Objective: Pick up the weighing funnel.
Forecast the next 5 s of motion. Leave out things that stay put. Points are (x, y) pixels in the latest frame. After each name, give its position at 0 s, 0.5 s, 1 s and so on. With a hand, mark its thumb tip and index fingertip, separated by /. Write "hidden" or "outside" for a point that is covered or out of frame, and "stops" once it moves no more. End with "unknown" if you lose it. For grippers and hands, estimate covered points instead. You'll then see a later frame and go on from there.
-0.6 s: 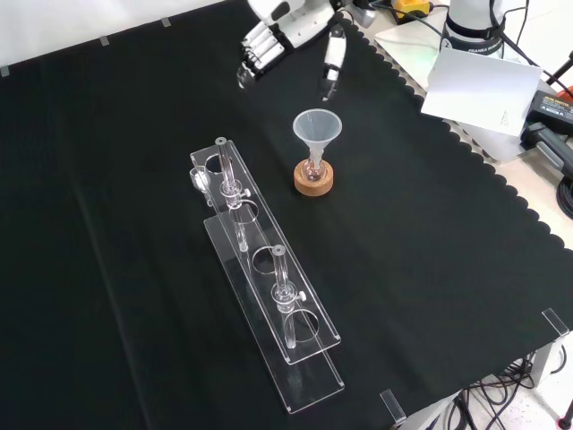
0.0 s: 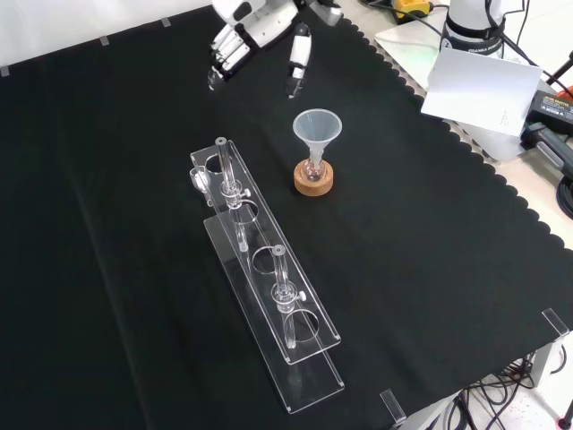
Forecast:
white five-fingered robot hand: (290, 97)/(213, 89) (271, 115)/(201, 112) (252, 133)/(188, 136) (233, 151)/(176, 159) (231, 158)/(176, 167) (229, 164)/(176, 173) (228, 169)/(175, 178) (227, 173)/(175, 183) (227, 176)/(176, 187) (226, 177)/(178, 188) (221, 177)/(184, 186)

